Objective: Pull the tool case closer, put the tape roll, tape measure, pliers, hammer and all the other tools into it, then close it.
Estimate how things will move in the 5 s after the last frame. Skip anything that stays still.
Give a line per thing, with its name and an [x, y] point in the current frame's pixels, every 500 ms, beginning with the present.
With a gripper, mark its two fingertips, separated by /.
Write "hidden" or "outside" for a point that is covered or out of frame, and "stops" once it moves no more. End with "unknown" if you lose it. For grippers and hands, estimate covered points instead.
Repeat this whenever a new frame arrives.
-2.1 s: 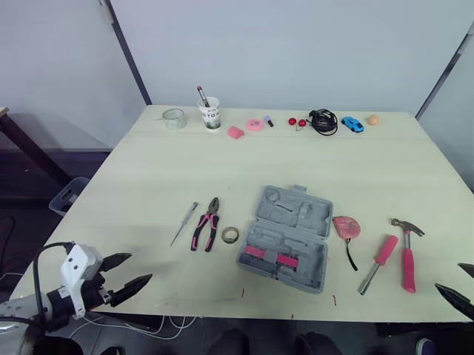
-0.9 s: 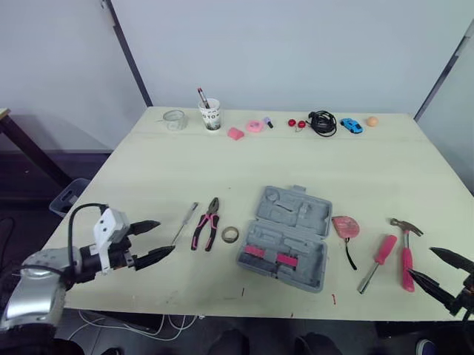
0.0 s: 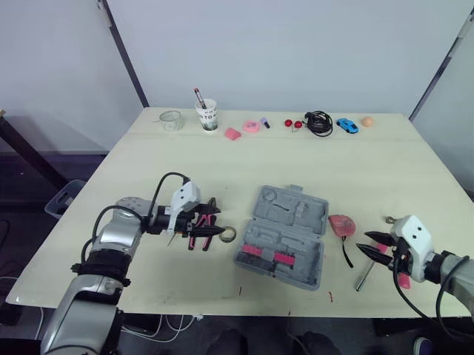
gray tool case: [284, 237] [284, 237] [284, 237] [284, 237] [284, 237] [283, 237] [284, 239] [284, 245] [284, 255] [284, 262] [284, 265]
left gripper: [221, 211]/[225, 230] [236, 214]/[237, 216] [243, 217]/[243, 218] [247, 220]/[247, 221] [249, 219]/[249, 220] [253, 217]/[253, 218] [256, 220]/[256, 221] [254, 228]/[254, 230] [251, 242]/[251, 243] [249, 250]/[249, 251] [248, 253]/[248, 255]
right gripper: [364, 233]/[355, 244] [343, 237]/[343, 239] [331, 237]/[331, 239] [324, 237]/[324, 238] [319, 236]/[319, 238] [318, 237]/[318, 238] [319, 239]/[319, 240] [319, 243]/[319, 245] [318, 249]/[318, 250] [318, 253]/[318, 255] [318, 256]/[318, 258]

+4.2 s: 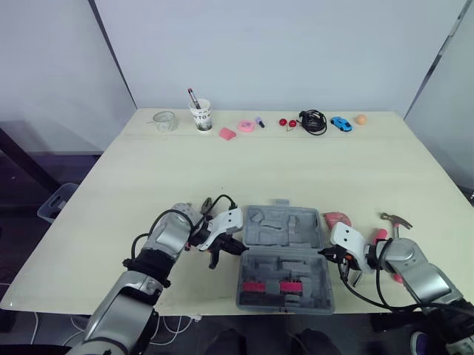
gray tool case: [284, 260] [284, 263] [284, 266] [284, 270] [284, 276] [284, 279] stops
left gripper: [249, 248]/[249, 249] [248, 251]/[248, 253] [248, 255]/[248, 256] [247, 258]/[247, 260] [247, 263]/[247, 264] [246, 266]/[246, 267] stops
right gripper: [318, 251]/[318, 253] [318, 254]/[318, 256] [318, 257]/[318, 259] [318, 260]/[318, 262] [319, 266]/[319, 268] [319, 269]/[319, 270] stops

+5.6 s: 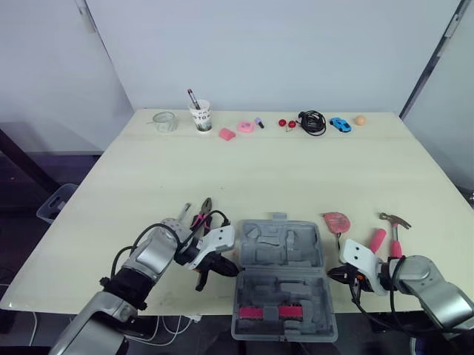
left gripper: [239, 271]/[238, 274] [227, 277]/[227, 279] [210, 251]/[210, 253] [181, 245]/[189, 254] [151, 260]/[169, 278] [155, 253]/[172, 276] [177, 238]/[190, 267] [195, 233]/[203, 262] [212, 227]/[211, 260] [226, 222]/[218, 257] [228, 226]/[221, 250]
right gripper: [327, 272]/[327, 274] [335, 271]/[335, 274] [360, 248]/[359, 250] [403, 250]/[391, 256] [448, 276]/[421, 290] [435, 267]/[412, 286] [395, 240]/[378, 266] [357, 221]/[345, 253] [347, 219]/[338, 252] [346, 221]/[337, 254] [345, 225]/[337, 260]

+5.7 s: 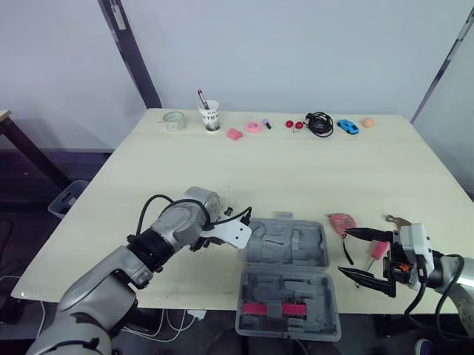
left gripper: [230, 230]/[227, 240] [247, 226]/[243, 235] [260, 223]/[256, 231] [261, 222]/[257, 230] [261, 223]/[257, 231] [260, 226]/[257, 234] [260, 227]/[257, 235] [262, 226]/[258, 234] [263, 226]/[258, 239] [261, 219]/[256, 243] [261, 215]/[258, 233]

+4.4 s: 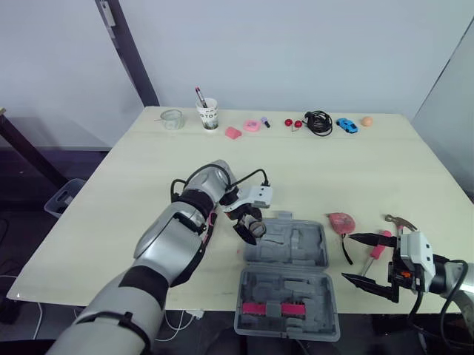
left gripper: [261, 220]/[256, 245] [261, 216]/[258, 235] [260, 211]/[260, 225] [259, 219]/[259, 223] [262, 224]/[262, 227] [266, 229]/[265, 231] [260, 224]/[260, 227] [222, 212]/[226, 218] [160, 241]/[179, 258] [141, 264]/[163, 281] [165, 247]/[182, 269]
right gripper: [348, 236]/[341, 274] [348, 232]/[340, 268] [349, 228]/[338, 262] [349, 227]/[338, 261] [350, 226]/[337, 260] [350, 225]/[336, 258] [351, 224]/[337, 255] [371, 222]/[353, 246] [408, 243]/[385, 260] [434, 269]/[408, 285] [413, 247]/[386, 263]

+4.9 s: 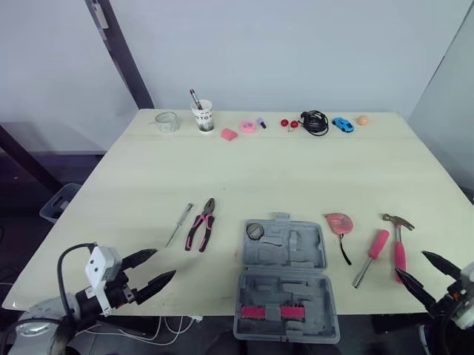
pink tape measure: [341, 226] [341, 226] [341, 226] [341, 226] [340, 225] [338, 225] [339, 237] [341, 257] [344, 274] stops
left gripper: [157, 250]/[176, 271] [195, 234]/[206, 265] [230, 221]/[234, 260] [241, 217]/[242, 258] [244, 218]/[244, 260] [247, 219]/[246, 261] [249, 218]/[247, 262] [251, 220]/[248, 265] [252, 223]/[247, 269] stops
right gripper: [421, 251]/[395, 268] [379, 228]/[353, 242] [356, 235]/[335, 240] [344, 237]/[335, 241] [341, 237]/[336, 239] [340, 237]/[338, 238] [342, 250]/[339, 251] [343, 271]/[340, 272] [345, 289]/[339, 292] [360, 291]/[343, 305] [360, 263]/[351, 296]

